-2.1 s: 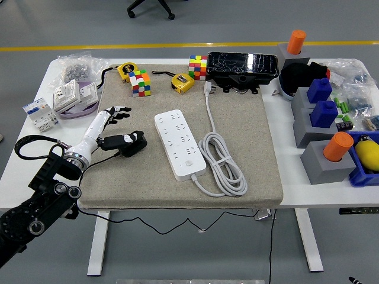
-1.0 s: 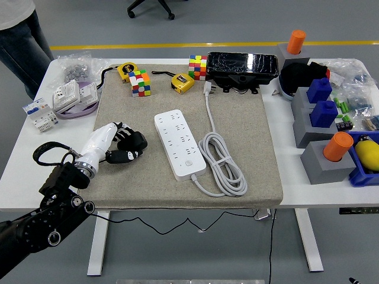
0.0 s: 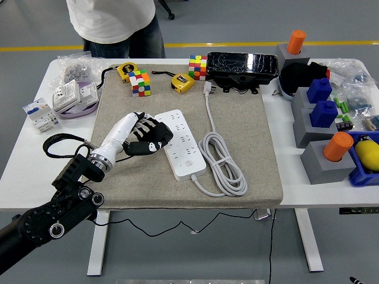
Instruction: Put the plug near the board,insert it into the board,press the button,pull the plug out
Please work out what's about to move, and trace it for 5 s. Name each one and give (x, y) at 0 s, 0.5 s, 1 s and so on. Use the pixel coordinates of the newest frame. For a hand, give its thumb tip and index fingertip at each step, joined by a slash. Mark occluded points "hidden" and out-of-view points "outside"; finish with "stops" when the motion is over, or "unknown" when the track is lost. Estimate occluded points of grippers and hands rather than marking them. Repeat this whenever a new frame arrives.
black plug adapter: (158, 137) (164, 141) (162, 141) (159, 142) (158, 144) (159, 145) (158, 146) (158, 146) (159, 145) (161, 144) (165, 143)
left robot hand: (166, 143)/(158, 123) (172, 148)/(165, 128) (171, 149)/(164, 128) (168, 149)/(161, 128) (167, 151)/(160, 130) (169, 152)/(161, 129) (169, 153)/(163, 121) (171, 154)/(163, 123) (176, 160)/(166, 132) (184, 160)/(175, 133) (192, 160)/(184, 133)
human hand on the left: outside (188, 56)/(189, 70) (179, 92)/(181, 113) (180, 96)/(182, 117) (181, 96)/(183, 117) (181, 99)/(180, 118) (183, 114)/(158, 124) (183, 113)/(158, 127) (184, 112)/(159, 127) (185, 112)/(160, 127) (187, 114)/(162, 126)

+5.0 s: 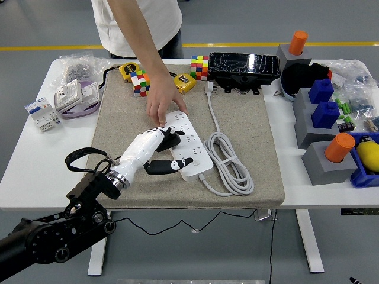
left robot hand: (192, 160)/(185, 133) (197, 162)/(190, 134) (205, 163)/(199, 134) (206, 177)/(204, 144) (195, 192)/(196, 157) (191, 195)/(193, 161) (189, 196)/(192, 163) (196, 158)/(193, 130) (193, 141)/(187, 117) (204, 167)/(202, 143) (192, 195)/(194, 160)

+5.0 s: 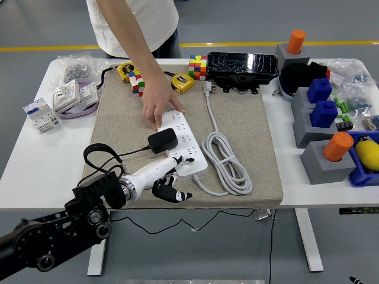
black plug adapter: (163, 141) (163, 141) (163, 141) (163, 141) (163, 141) (163, 140) (165, 137) (143, 134) (140, 144) (137, 147) (137, 147)
left robot hand: (192, 195)/(194, 160) (187, 198)/(191, 162) (198, 183)/(197, 144) (189, 145)/(185, 120) (177, 147)/(174, 120) (174, 148)/(170, 124) (178, 141)/(172, 123) (155, 138)/(149, 121) (151, 149)/(145, 129) (146, 145)/(137, 120) (130, 104)/(115, 87)
human hand on the left: (184, 112)/(159, 127) (184, 112)/(159, 127) (185, 112)/(160, 127) (184, 112)/(159, 127) (185, 112)/(159, 127) (185, 112)/(159, 127) (184, 112)/(159, 126) (185, 112)/(160, 127) (178, 100)/(156, 116) (153, 54)/(140, 73) outside
human hand on the right: outside outside outside outside outside outside outside outside outside (173, 14)/(178, 18) (152, 42)/(159, 49)

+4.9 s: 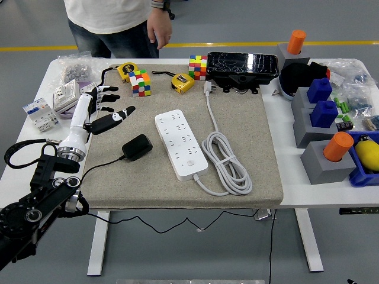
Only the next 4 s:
left robot hand: (134, 108)/(118, 89) (111, 91)/(102, 82) (102, 83)/(94, 76) (95, 79)/(87, 72) (89, 76)/(81, 70) (85, 76)/(77, 69) (86, 80)/(77, 74) (88, 82)/(79, 76) (87, 84)/(78, 78)

